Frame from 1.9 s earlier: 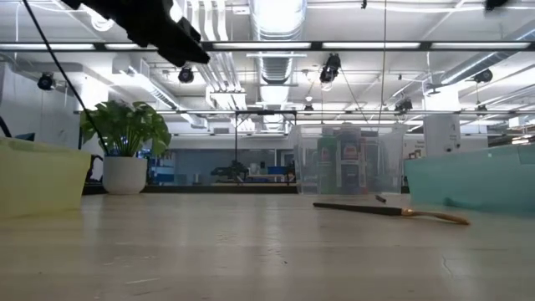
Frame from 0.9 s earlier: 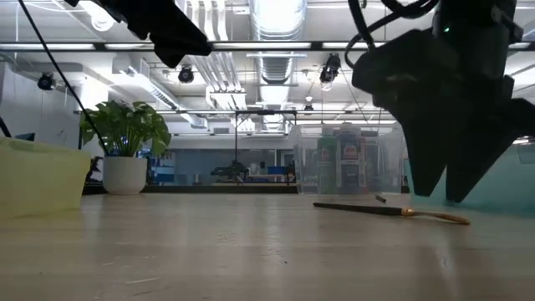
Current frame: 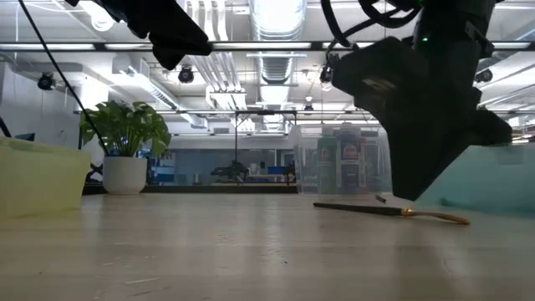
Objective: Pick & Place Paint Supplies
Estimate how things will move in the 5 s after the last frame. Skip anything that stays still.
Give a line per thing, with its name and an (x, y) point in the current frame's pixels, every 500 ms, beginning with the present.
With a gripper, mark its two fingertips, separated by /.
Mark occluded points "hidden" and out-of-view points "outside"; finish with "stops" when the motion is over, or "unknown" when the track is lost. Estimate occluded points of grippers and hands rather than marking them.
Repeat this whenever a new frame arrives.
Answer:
large paintbrush with gold ferrule: (392, 212) (392, 212) (392, 212) (390, 212) (391, 211) (397, 211) (403, 213) (413, 214) stops
teal plastic bin: (476, 180) (478, 180) (476, 180) (469, 180) stops
robot's left gripper: (210, 52)/(206, 41) (210, 52)/(205, 41) (209, 52)/(205, 41) (208, 51)/(204, 39) (208, 51)/(204, 39) (207, 49)/(202, 37) (205, 44)/(201, 31) stops
robot's right gripper: (398, 194)/(406, 196) (382, 172)/(397, 178) (386, 211)/(408, 215) (376, 200)/(395, 196) (402, 201)/(418, 194) (417, 214)/(432, 209) (422, 217)/(423, 216) (431, 65)/(432, 65) (397, 103)/(398, 104) (439, 168)/(453, 172) (453, 199)/(461, 199)

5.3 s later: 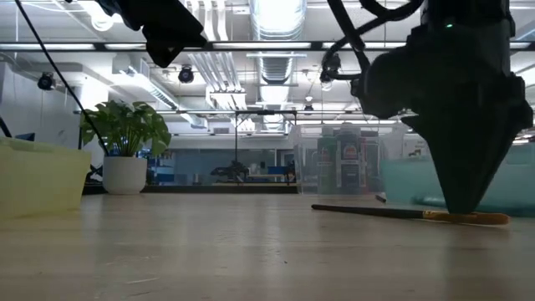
large paintbrush with gold ferrule: (413, 214) (410, 215) (403, 207) (423, 80) (477, 115) (492, 158) (489, 192) (487, 207) stops
robot's left gripper: (204, 44)/(200, 30) (204, 44)/(200, 31) (204, 44)/(200, 30) (204, 44)/(200, 30) (205, 44)/(201, 31) (205, 44)/(201, 31) (205, 46)/(201, 34) (204, 48)/(200, 35) (199, 53)/(195, 41) stops
robot's right gripper: (456, 207)/(463, 207) (464, 221)/(468, 221) (463, 221)/(464, 221) (443, 64)/(443, 64) (531, 117)/(532, 117) outside (497, 149)/(510, 148) (463, 157)/(463, 157) (475, 175)/(475, 175) (477, 175)/(477, 175) (482, 179)/(482, 179)

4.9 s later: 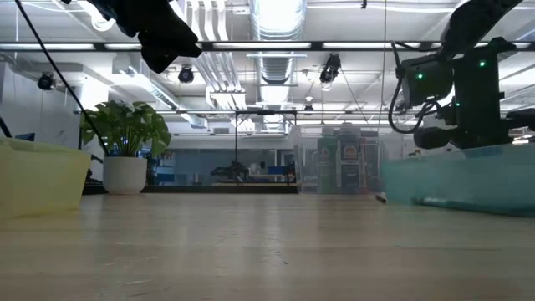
robot's left gripper: (199, 54)/(195, 42) (195, 59)/(191, 47) (194, 59)/(190, 48) (193, 58)/(189, 46) (196, 55)/(190, 44) (191, 50)/(184, 37) (161, 23)/(148, 3) (150, 14)/outside (144, 12)/outside (141, 8)/outside (138, 5)/outside
robot's right gripper: (480, 178)/(481, 178) (483, 179)/(483, 179) (486, 180)/(487, 180) (494, 185)/(495, 185) (470, 166)/(470, 166) outside (346, 47)/(346, 48) (320, 94)/(323, 94) (334, 142)/(356, 139) (355, 165)/(379, 163) (330, 174)/(352, 178)

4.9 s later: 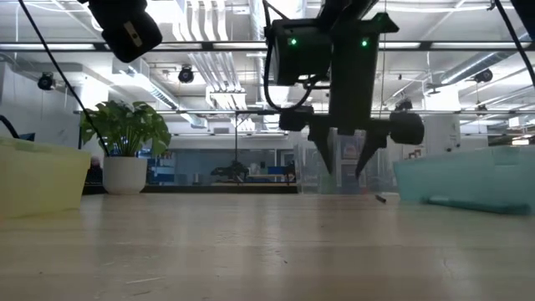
thin dark paintbrush: (380, 199) (380, 199) (380, 199) (380, 199) (380, 199) (380, 199) (380, 199) (380, 199) (372, 199) (361, 200) (359, 200)
robot's left gripper: (140, 6)/outside (136, 4)/outside (160, 21)/(152, 4) (277, 83)/(277, 80) (388, 141)/(390, 140) (393, 176)/(393, 176) (383, 184)/(384, 184) (391, 184)/(392, 184) (389, 198)/(389, 198) (355, 204)/(356, 204) (348, 187)/(348, 186)
robot's right gripper: (333, 171)/(356, 174) (300, 190)/(322, 198) (342, 116)/(368, 119) outside outside outside outside outside outside outside outside

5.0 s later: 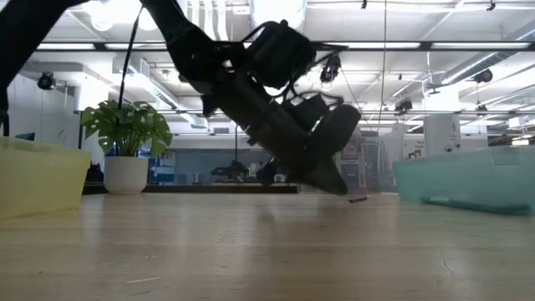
thin dark paintbrush: (359, 200) (359, 200) (359, 200) (354, 199) (351, 190) (356, 147) (362, 104) (408, 102) (465, 111) (484, 128) (492, 148)
robot's left gripper: (348, 187)/(348, 186) (356, 168)/(365, 167) (342, 179)/(353, 179) (353, 198)/(365, 199) (334, 198)/(344, 198) (340, 202)/(341, 202) (348, 120)/(348, 120) (410, 42)/(410, 42) (468, 81)/(471, 79) (449, 81)/(475, 62) (321, 54)/(330, 41)

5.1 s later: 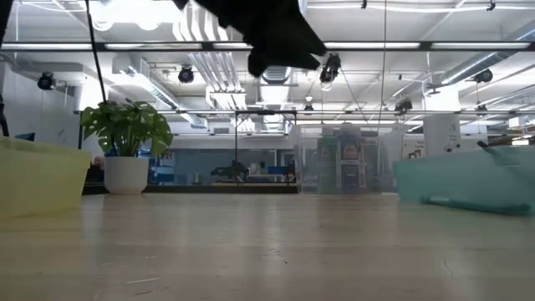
thin dark paintbrush: (495, 153) (495, 153) (495, 153) (495, 153) (484, 156) (474, 197) (472, 203) stops
robot's left gripper: (317, 64)/(324, 51) outside outside outside outside outside (186, 7)/(186, 7) (155, 111)/(155, 110) (145, 143)/(145, 143) (141, 107)/(140, 107) (131, 83)/(130, 82)
robot's right gripper: outside outside outside (517, 113)/outside (517, 162)/outside (427, 80)/(438, 99) outside outside outside stops

